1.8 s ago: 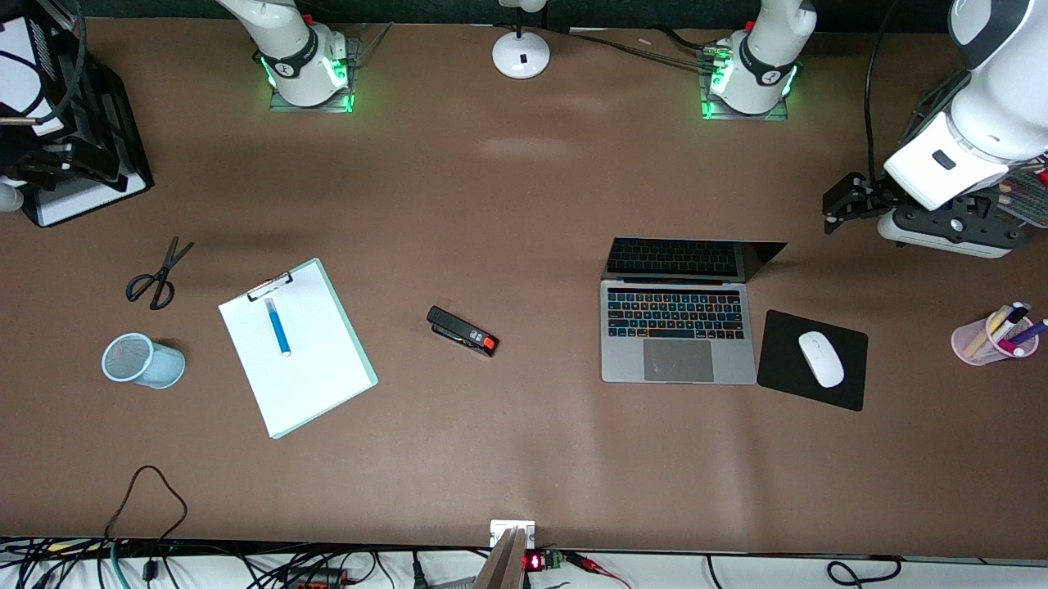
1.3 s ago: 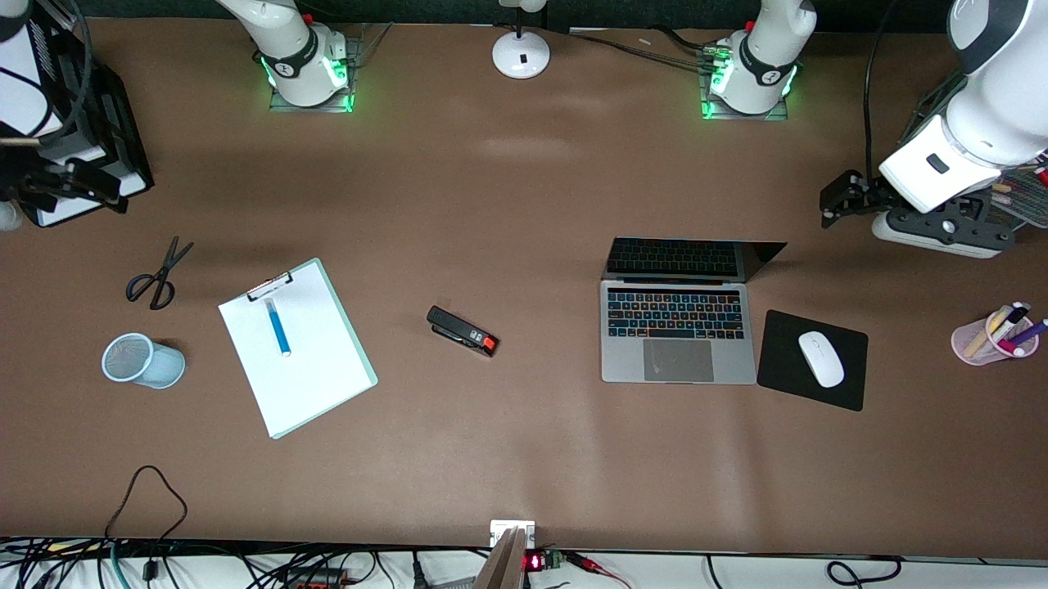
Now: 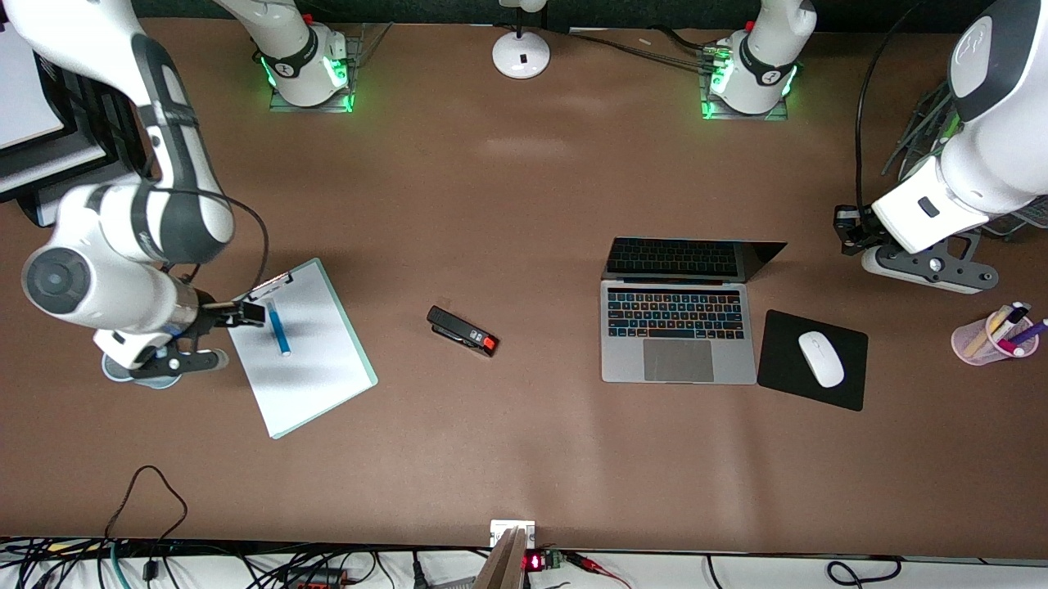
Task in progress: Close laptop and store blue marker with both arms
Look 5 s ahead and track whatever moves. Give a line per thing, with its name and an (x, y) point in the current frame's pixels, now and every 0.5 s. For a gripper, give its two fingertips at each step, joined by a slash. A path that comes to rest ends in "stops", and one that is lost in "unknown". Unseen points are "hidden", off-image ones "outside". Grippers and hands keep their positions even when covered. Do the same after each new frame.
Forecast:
silver laptop: (680, 311) (680, 311) (680, 311) (680, 311) (680, 314) (680, 325) stops
robot's left gripper: (842, 248)/(847, 249) (819, 240)/(820, 240) (718, 218)/(719, 218) (677, 218)/(679, 219) (687, 248)/(689, 248) (688, 299)/(690, 300) (685, 338)/(686, 339) (683, 354)/(685, 355) (678, 359)/(680, 360) (668, 362)/(670, 362) (672, 368)/(674, 369)
robot's right gripper: (208, 329)/(258, 322) (236, 350)/(282, 337) (249, 359)/(292, 343) (261, 357)/(292, 343) (266, 357)/(291, 346) (270, 356)/(290, 347) (273, 355)/(289, 348) (276, 354)/(287, 349) (277, 353)/(285, 350) (267, 374)/(275, 370) (234, 378)/(244, 372)

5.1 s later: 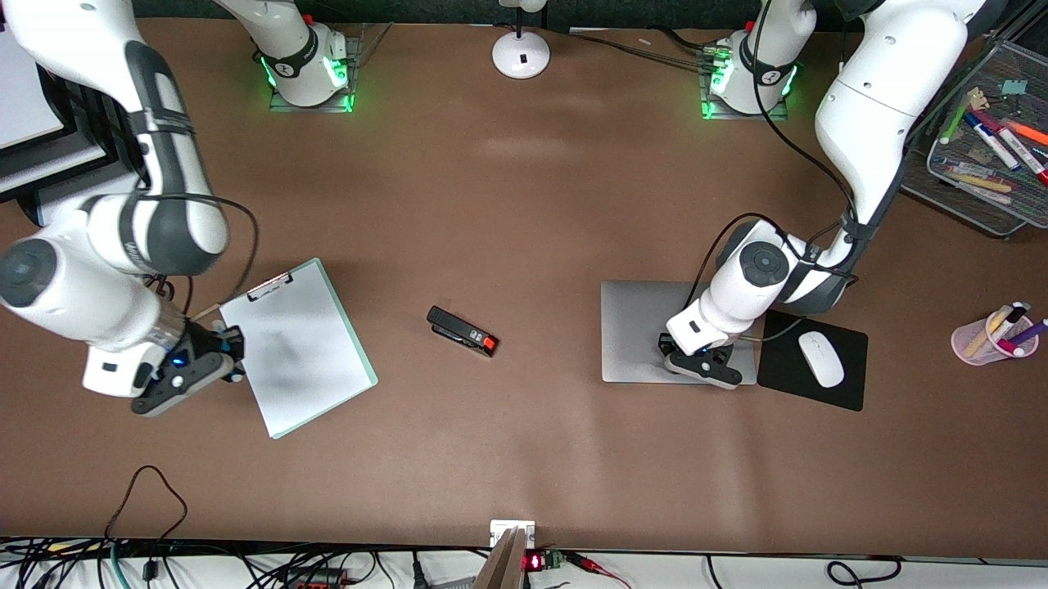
blue marker: hidden (154, 375) (130, 364) (97, 346) (98, 350) (101, 354) (108, 359) (116, 361) (122, 355) (127, 349) (131, 356)
robot's left gripper: (674, 369)/(675, 369) (690, 372)/(693, 373) (701, 334)/(706, 335) (717, 288)/(726, 289) (724, 261)/(777, 272) (762, 239)/(828, 258) (879, 231)/(945, 241) stops
robot's right gripper: (230, 377)/(239, 372) (175, 381)/(183, 373) (141, 373)/(147, 363) (110, 352)/(116, 341) (109, 353)/(114, 343) (116, 354)/(121, 345) (118, 368)/(123, 358) (125, 367)/(130, 358) (128, 361)/(133, 352) (135, 350)/(139, 341) (132, 362)/(136, 352)

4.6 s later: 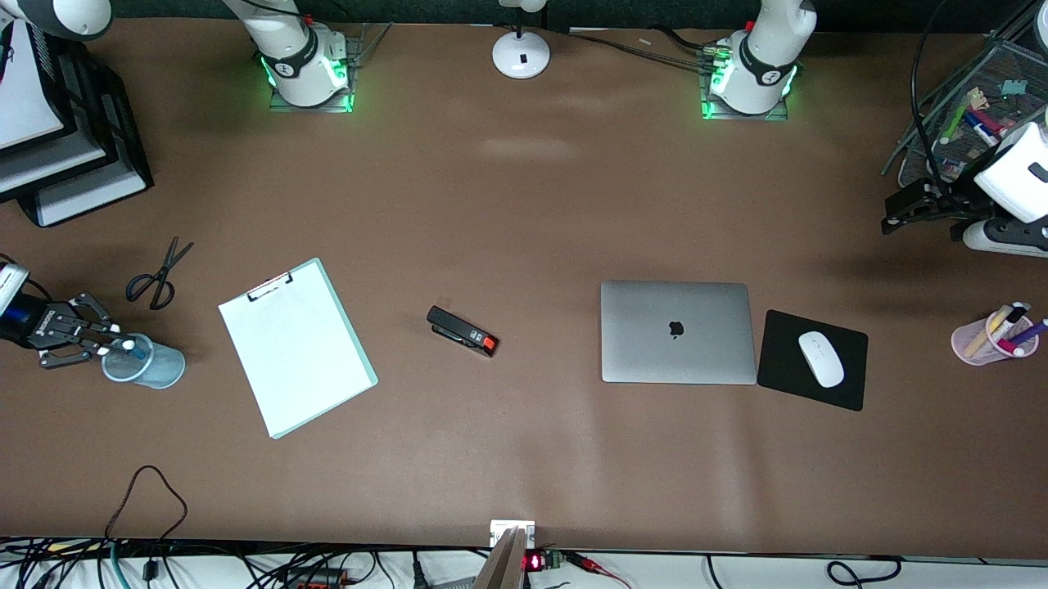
blue marker: (128, 349) (132, 357) (139, 357) (143, 357) stops
robot's right gripper: (133, 352)/(138, 343) (134, 362)/(138, 353) (143, 361)/(147, 352) (140, 360)/(145, 351) (127, 370)/(140, 345) (81, 375)/(107, 327) (57, 357)/(81, 303) (60, 341)/(88, 282) (146, 338)/(176, 284) (190, 327)/(237, 293) (165, 284)/(224, 278)

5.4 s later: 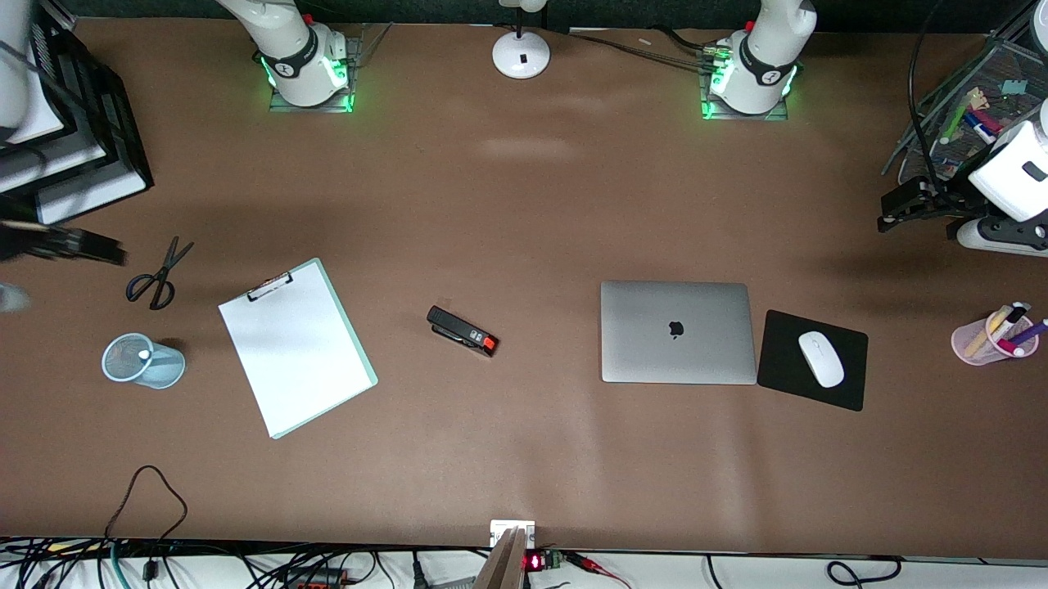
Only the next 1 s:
robot's right gripper: (55, 253)/(119, 258) (40, 224)/(105, 230) (45, 197)/(109, 202)

